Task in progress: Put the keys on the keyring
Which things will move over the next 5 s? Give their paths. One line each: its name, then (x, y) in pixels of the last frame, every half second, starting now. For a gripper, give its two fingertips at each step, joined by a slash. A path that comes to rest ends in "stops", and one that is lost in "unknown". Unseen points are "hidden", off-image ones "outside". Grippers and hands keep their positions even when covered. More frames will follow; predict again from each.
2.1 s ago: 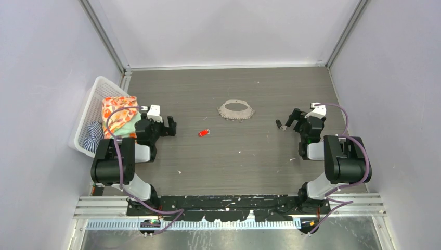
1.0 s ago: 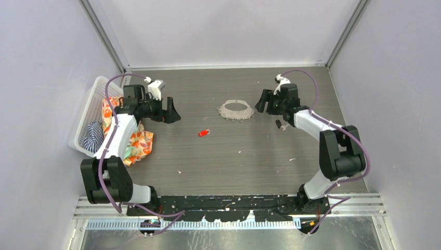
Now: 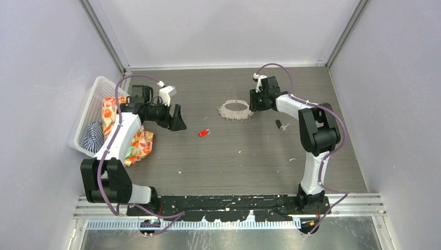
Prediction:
large flat metal keyring: (236, 110) (236, 110) (229, 110) (219, 124) (212, 141) (212, 154) (211, 164) (214, 164) (219, 162) (217, 159) (212, 153)
robot's left gripper: (174, 122)/(185, 127) (173, 120)/(185, 126) (172, 118)/(184, 125) (180, 117)/(187, 137) (195, 128)/(199, 152) (199, 138)/(199, 150) (200, 140)/(200, 148) (200, 143)/(200, 146) (198, 143)/(198, 144) stops
robot's right gripper: (250, 109)/(256, 108) (252, 111)/(253, 111) (245, 113)/(245, 113) (218, 112)/(218, 112) (210, 129)/(210, 129) (203, 138)/(203, 138) (200, 138)/(200, 138) (198, 139)/(198, 139) (194, 137)/(194, 137) (195, 137)/(195, 137) (197, 141)/(201, 129)

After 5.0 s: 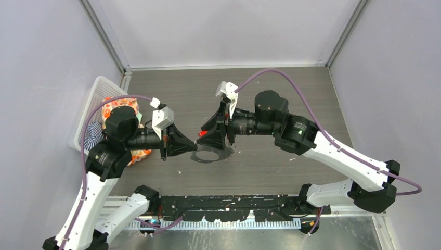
large flat metal keyring: (212, 153) (208, 159) (205, 166) (205, 164) (203, 172) (203, 154) (197, 160) (199, 159) (201, 158) (203, 156) (196, 161)
robot's left gripper: (197, 146)/(197, 146) (196, 151)/(196, 151) (193, 157)/(193, 157) (193, 156)/(193, 157) (192, 155)/(192, 156) (188, 144)/(189, 165) (193, 146)/(193, 153) (194, 148)/(194, 152) (194, 147)/(194, 150) (194, 149)/(194, 150) (189, 152)/(189, 152)
robot's right gripper: (197, 141)/(201, 129) (201, 151)/(201, 137) (197, 151)/(195, 140) (194, 155)/(192, 146) (192, 153)/(192, 153) (199, 145)/(199, 145) (197, 146)/(197, 146) (193, 143)/(193, 143) (193, 144)/(193, 144) (195, 152)/(194, 147) (197, 149)/(196, 138)

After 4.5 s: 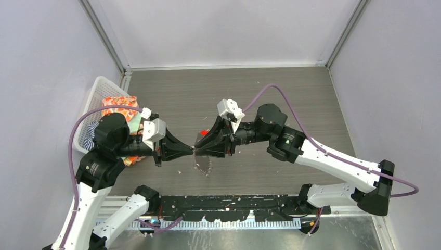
large flat metal keyring: (203, 156) (196, 161) (188, 167) (189, 166) (189, 163) (195, 162) (197, 164) (193, 166) (194, 166) (197, 165) (189, 167)
robot's left gripper: (194, 149)/(194, 150) (188, 152)/(188, 152) (186, 152)/(186, 153) (186, 153)/(186, 154) (186, 153)/(186, 154) (185, 151)/(185, 163) (188, 152)/(189, 161) (190, 157)/(190, 161) (190, 153)/(190, 160) (190, 154)/(190, 157) (187, 158)/(187, 159)
robot's right gripper: (196, 153)/(195, 147) (197, 149)/(196, 138) (192, 159)/(191, 149) (187, 154)/(187, 145) (186, 152)/(186, 152) (190, 153)/(190, 153) (191, 155)/(191, 155) (190, 155)/(190, 155) (189, 157)/(189, 157) (190, 156)/(190, 156) (195, 160)/(195, 146)

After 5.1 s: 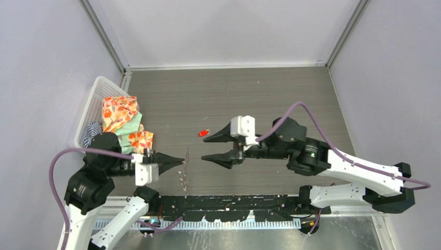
robot's right gripper: (201, 156)/(203, 140) (208, 149)/(212, 133) (232, 118)/(249, 112) (264, 110)/(286, 116) (278, 121)/(293, 127) (279, 127)/(294, 135) (278, 129)/(292, 135) (279, 130)/(290, 135) (281, 130)/(290, 135) (280, 129)/(286, 132) (281, 127)/(285, 129)

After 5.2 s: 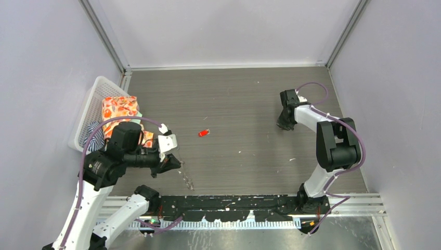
key with black tag: (280, 125) (280, 125) (261, 131) (251, 148) (251, 148) (251, 148) (251, 148) (251, 148) (251, 146) (233, 142) (217, 158)
robot's right gripper: (282, 128)/(283, 128) (281, 128)/(281, 128) (261, 126)/(261, 126) (238, 139)/(238, 139) (237, 138)/(249, 137) (243, 145)/(252, 147) (245, 144)/(253, 146) (249, 143)/(253, 144) (251, 142)/(251, 142) (235, 139)/(235, 139) (218, 155)/(218, 155)

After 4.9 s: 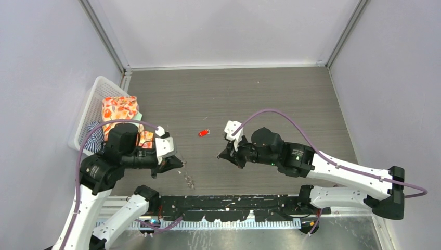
large flat metal keyring: (187, 171) (185, 171) (184, 167) (184, 165) stops
key with black tag: (220, 157) (196, 164) (189, 167) (185, 166) (183, 164) (182, 162) stops
robot's left gripper: (183, 163)/(183, 164) (181, 162)/(181, 162) (180, 156)/(180, 157) stops
robot's right gripper: (220, 155)/(220, 155) (198, 161)/(198, 161) (188, 165)/(188, 165) (186, 159)/(186, 159) (182, 159)/(182, 159) stops

